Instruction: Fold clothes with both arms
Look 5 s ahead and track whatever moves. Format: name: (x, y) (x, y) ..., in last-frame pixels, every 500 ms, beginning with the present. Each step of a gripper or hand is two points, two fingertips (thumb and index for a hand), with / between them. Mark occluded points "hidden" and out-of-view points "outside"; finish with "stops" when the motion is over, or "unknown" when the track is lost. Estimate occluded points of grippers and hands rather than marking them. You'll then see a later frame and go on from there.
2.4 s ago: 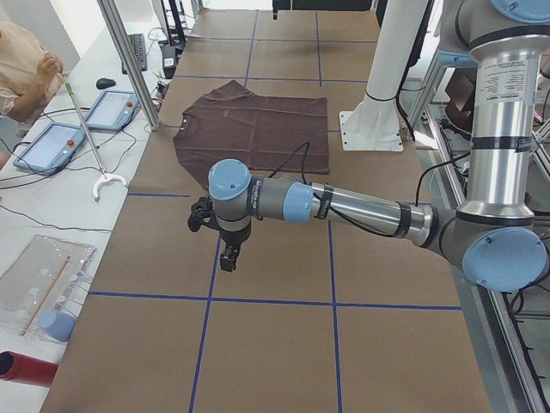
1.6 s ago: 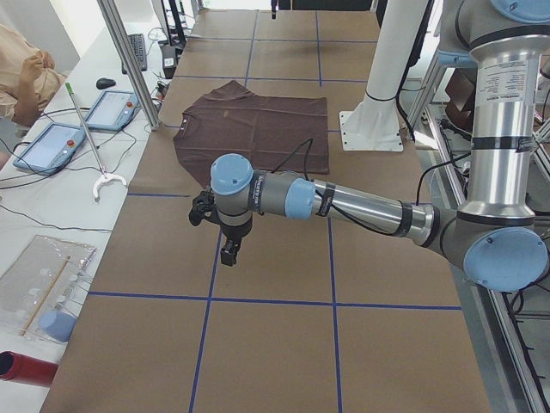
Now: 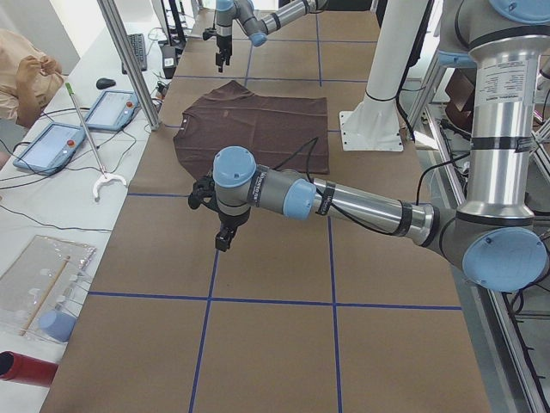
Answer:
hand on the left: (33, 59)/(39, 63) (31, 59)/(37, 63) (30, 57)/(36, 62) (29, 54)/(36, 58) (28, 51)/(35, 55) (25, 48)/(32, 51) (21, 45)/(29, 47) (19, 44)/(27, 45) (24, 51)/(31, 54) (29, 58)/(35, 62) (33, 65)/(40, 70)
robot's left gripper: (227, 245)/(241, 219) (226, 245)/(241, 219) (227, 244)/(241, 218) (227, 242)/(242, 216) (227, 240)/(242, 214) (229, 237)/(243, 211) (228, 236)/(242, 209) (220, 198)/(230, 174) (206, 183)/(210, 163) (200, 186)/(201, 171) (205, 189)/(206, 176)
robot's right gripper: (223, 72)/(229, 65) (227, 84)/(233, 77) (231, 86)/(236, 80) (233, 86)/(236, 82) (233, 85)/(234, 85) (227, 94)/(227, 94) (221, 103)/(222, 102) (226, 95)/(231, 89) (241, 71)/(248, 66) (249, 66)/(255, 61) (250, 65)/(256, 60)

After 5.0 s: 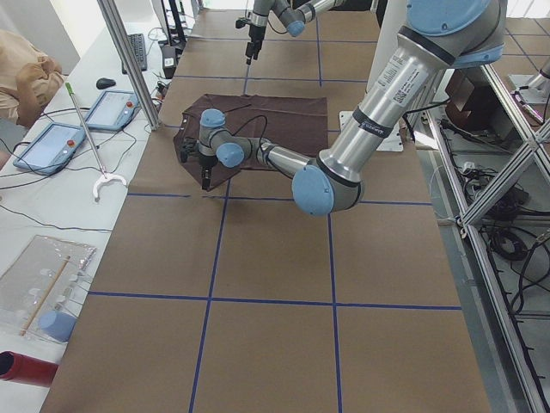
hand on the left: (33, 65)/(40, 70) (33, 65)/(40, 69) (33, 64)/(39, 67) (32, 62)/(39, 66) (32, 60)/(39, 65) (34, 60)/(40, 65) (35, 59)/(42, 65) (31, 56)/(38, 61) (6, 58)/(2, 52) stops
robot's left gripper: (205, 189)/(206, 176) (207, 190)/(208, 179) (208, 192)/(208, 183) (207, 191)/(208, 186) (207, 177)/(207, 176) (212, 148)/(212, 148) (211, 148)/(211, 147) (211, 141)/(211, 138) (233, 133)/(232, 120) (245, 131)/(245, 117) (245, 131)/(246, 117)
robot's right gripper: (250, 65)/(256, 60) (250, 65)/(256, 61) (250, 65)/(256, 61) (250, 65)/(256, 60) (250, 65)/(257, 60) (251, 65)/(257, 60) (253, 65)/(259, 60) (253, 65)/(259, 61) (260, 69)/(266, 65) (295, 94)/(302, 88) (318, 102)/(324, 96)

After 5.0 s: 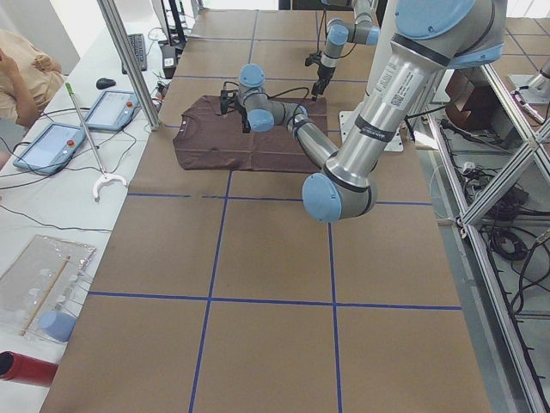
hand on the left: (5, 57)/(1, 51) (6, 55)/(2, 49) (7, 53)/(2, 47) (12, 53)/(11, 51) (17, 54)/(23, 58) (22, 55)/(29, 60) (25, 57)/(32, 61) (29, 59)/(36, 62) stops
robot's left gripper: (245, 131)/(246, 117) (245, 131)/(245, 116) (245, 131)/(245, 116) (245, 132)/(245, 118) (251, 136)/(251, 120) (289, 149)/(285, 134) (311, 170)/(305, 157) (319, 173)/(313, 162) (324, 173)/(319, 164) (329, 173)/(325, 164) (330, 167)/(330, 166)

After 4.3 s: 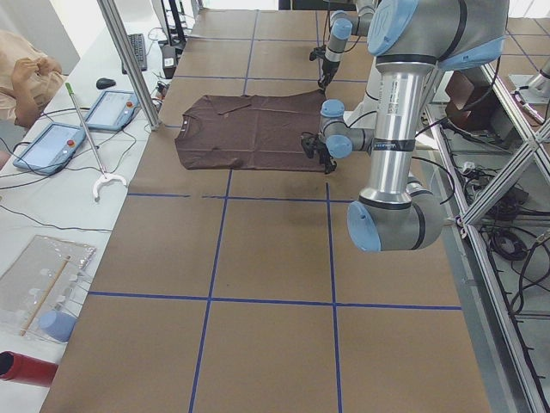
dark brown T-shirt: (253, 132) (257, 132) (261, 132) (256, 134) (247, 135) (234, 135) (230, 136) stops
robot's left gripper: (327, 173)/(322, 164) (329, 171)/(326, 167) (336, 157)/(336, 157) (335, 147)/(334, 146) (279, 145)/(279, 144) (229, 151)/(229, 151) (209, 154)/(209, 154) (202, 162)/(202, 161) (214, 151)/(213, 143) (228, 144)/(227, 136) (225, 142)/(224, 134)
robot's right gripper: (323, 94)/(323, 93) (322, 93)/(323, 93) (326, 92)/(326, 92) (323, 84)/(324, 83) (284, 81)/(285, 81) (246, 84)/(246, 83) (226, 89)/(226, 89) (222, 91)/(222, 91) (230, 88)/(237, 84) (253, 94)/(262, 90) (262, 100)/(272, 96)

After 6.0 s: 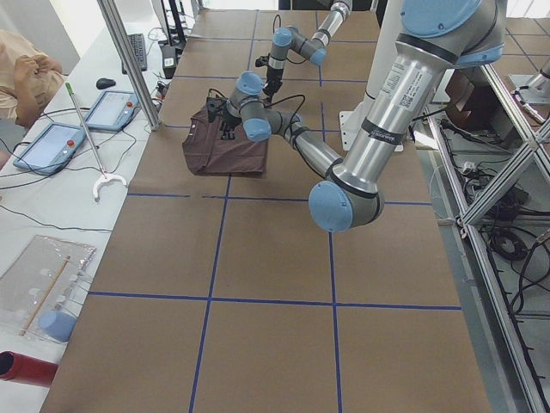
dark brown T-shirt: (227, 138) (269, 124) (300, 113) (304, 113) (308, 112) (308, 112) (308, 112) (308, 112) (300, 116) (286, 122) (273, 127)
hand on the left: (29, 58)/(37, 63) (29, 58)/(37, 63) (30, 58)/(37, 63) (31, 57)/(38, 62) (32, 57)/(39, 62) (32, 57)/(40, 62) (32, 57)/(39, 62) (26, 53)/(34, 58) (18, 56)/(23, 59) (9, 64)/(10, 62) (3, 70)/(1, 65)
robot's left gripper: (223, 139)/(222, 130) (224, 135)/(223, 127) (227, 130)/(226, 121) (256, 134)/(252, 124) (300, 147)/(296, 138) (309, 150)/(305, 142) (308, 151)/(304, 143) (305, 150)/(302, 144) (298, 146)/(298, 146) (257, 141)/(257, 141) (214, 137)/(214, 136)
robot's right gripper: (270, 102)/(270, 102) (295, 87)/(295, 87) (353, 80)/(353, 79) (342, 79)/(347, 74) (296, 71)/(307, 67) (290, 71)/(301, 68) (290, 72)/(301, 68) (290, 73)/(301, 69) (290, 75)/(301, 70) (289, 74)/(300, 70) (285, 76)/(296, 73)

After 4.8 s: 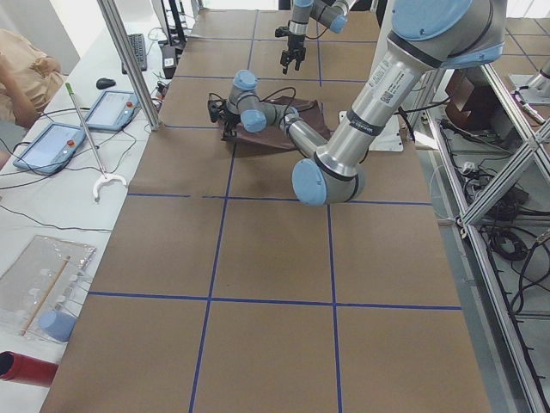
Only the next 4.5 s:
dark brown T-shirt: (277, 126) (265, 128) (253, 131) stops
hand on the left: (3, 69)/(1, 64) (3, 72)/(0, 67) (3, 75)/(0, 70) (20, 63)/(24, 65) (27, 57)/(34, 62) stops
robot's left gripper: (226, 136)/(226, 135) (202, 138)/(202, 137) (202, 135)/(202, 129) (219, 135)/(219, 127) stops
robot's right gripper: (286, 75)/(297, 71) (281, 80)/(292, 77) (277, 89)/(289, 85) (287, 104)/(292, 97) (295, 113)/(299, 105) (298, 118)/(299, 107) (302, 119)/(301, 106) (302, 115)/(299, 102) (302, 99)/(298, 87) (296, 108)/(296, 96)

